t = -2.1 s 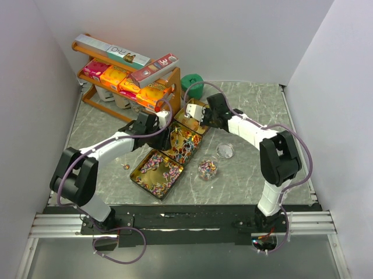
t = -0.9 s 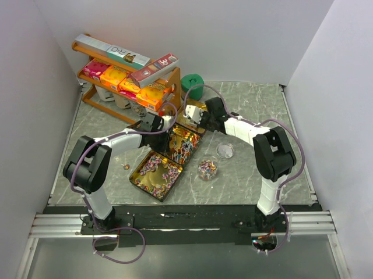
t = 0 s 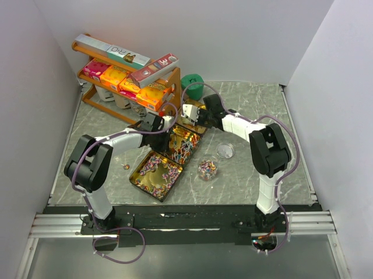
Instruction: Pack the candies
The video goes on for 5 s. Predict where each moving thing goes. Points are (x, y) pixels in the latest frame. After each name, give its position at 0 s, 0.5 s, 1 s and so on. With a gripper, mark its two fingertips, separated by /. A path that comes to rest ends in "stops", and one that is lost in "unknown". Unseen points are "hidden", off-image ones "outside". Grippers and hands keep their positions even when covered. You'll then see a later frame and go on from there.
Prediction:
metal scoop: (190, 120) (188, 123) (187, 123) (186, 124) (184, 124) (182, 125) (182, 127) (183, 128) (185, 128) (189, 121) (205, 122)
gold tray of swirl lollipops: (156, 176) (152, 182) (152, 183) (152, 184) stops
gold tray of small stick lollipops: (180, 144) (174, 150) (174, 150) (173, 151) stops
gold tray of gummy candies: (192, 118) (191, 123) (191, 123) (189, 123) (187, 123) stops
robot's left gripper: (167, 151)/(169, 151) (167, 151)/(169, 151) (168, 152)/(170, 152) (168, 152)/(170, 153) (169, 152)/(170, 152) (169, 152)/(170, 152) (169, 152)/(170, 152) (169, 148)/(171, 148) (169, 142)/(173, 143) (166, 138)/(172, 139) (164, 131)/(171, 132)
robot's right gripper: (201, 122)/(201, 121) (197, 125)/(197, 125) (196, 126)/(196, 125) (193, 125)/(193, 124) (190, 128)/(190, 127) (187, 130)/(188, 129) (188, 132)/(188, 131) (188, 133)/(189, 133) (192, 135)/(193, 134) (197, 130)/(197, 129) (214, 128)/(214, 128)

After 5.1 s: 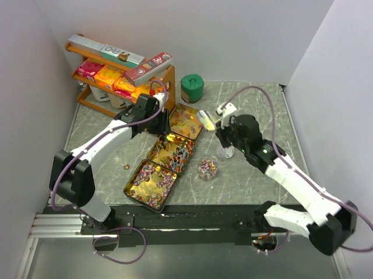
metal scoop: (208, 122) (217, 151) (218, 163) (218, 165) (213, 141) (197, 116) (187, 121) (187, 123) (185, 125) (183, 126) (181, 125)
robot's left gripper: (164, 131)/(171, 132) (166, 135)/(172, 135) (167, 135)/(173, 135) (167, 138)/(173, 138) (165, 140)/(171, 140) (156, 139)/(162, 139) (146, 146)/(155, 146) (148, 151)/(152, 151) stops
robot's right gripper: (216, 133)/(217, 132) (224, 170)/(225, 170) (230, 180)/(230, 180) (229, 177)/(229, 176) (223, 143)/(224, 143) (208, 114)/(208, 114) (204, 115)/(204, 114) (206, 115)/(206, 115) (200, 120)/(200, 120) (195, 123)/(195, 122) (190, 126)/(190, 125)

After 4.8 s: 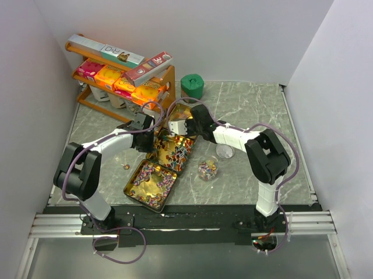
robot's right gripper: (191, 126)/(190, 125) (189, 126)/(189, 126) (189, 126)/(189, 126) (195, 127)/(195, 126) (192, 129)/(191, 128) (187, 132)/(187, 131) (186, 135)/(186, 134) (185, 136)/(186, 135) (186, 135)/(186, 134) (186, 134)/(187, 134) (189, 135)/(189, 135)

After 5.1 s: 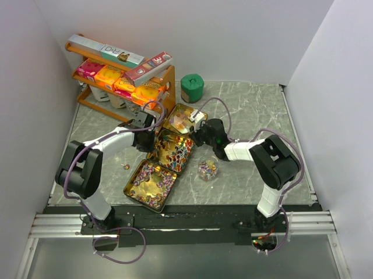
metal scoop: (182, 126) (184, 121) (190, 118) (204, 130) (219, 155) (219, 166) (218, 170) (219, 167) (220, 143) (196, 116) (187, 116)
robot's left gripper: (151, 152)/(153, 152) (152, 150)/(154, 150) (148, 147)/(158, 148) (147, 143)/(159, 143) (148, 144)/(159, 143) (150, 143)/(161, 142) (151, 143)/(161, 143) (151, 142)/(162, 141) (151, 142)/(162, 141) (147, 144)/(158, 143) (143, 144)/(156, 143)
robot's right gripper: (189, 135)/(190, 135) (192, 133)/(192, 132) (197, 126)/(198, 126) (215, 140)/(215, 139) (226, 168)/(226, 168) (227, 181)/(228, 181) (227, 179)/(227, 179) (229, 176)/(230, 176) (230, 157)/(231, 156) (209, 117)/(210, 116) (206, 113)/(206, 113)

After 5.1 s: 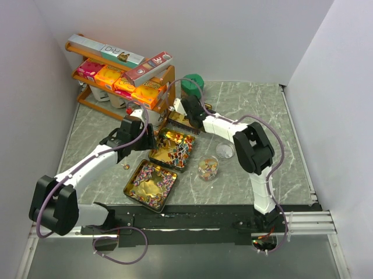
metal scoop: (186, 116) (184, 117) (183, 118) (185, 118) (191, 119) (193, 119) (190, 120) (186, 120) (183, 120) stops
robot's left gripper: (143, 144)/(156, 143) (143, 142)/(156, 141) (142, 142)/(155, 141) (142, 142)/(155, 141) (142, 143)/(155, 142) (141, 142)/(154, 141) (142, 143)/(154, 141) (145, 151)/(154, 150) (149, 152)/(153, 152) stops
robot's right gripper: (205, 112)/(205, 111) (202, 114)/(202, 113) (194, 119)/(194, 118) (202, 113)/(202, 113) (209, 117)/(209, 116) (207, 119)/(206, 118) (201, 119)/(201, 119) (196, 120)/(196, 119) (193, 121)/(193, 121) (191, 124)/(191, 124) (197, 120)/(197, 119)

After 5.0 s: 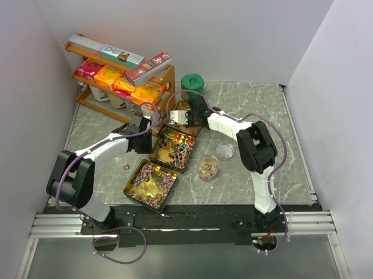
metal scoop: (180, 119) (181, 117) (183, 119) (184, 121) (180, 123) (178, 124) (177, 125) (177, 127) (178, 127) (178, 124) (178, 118)
robot's right gripper: (197, 119)/(197, 119) (202, 113)/(202, 112) (206, 110)/(206, 109) (203, 117)/(203, 116) (196, 121)/(196, 120) (192, 124)/(192, 124) (190, 129)/(190, 128) (189, 134)/(189, 134) (189, 136)/(189, 135) (190, 133)/(190, 132) (193, 126)/(193, 126)

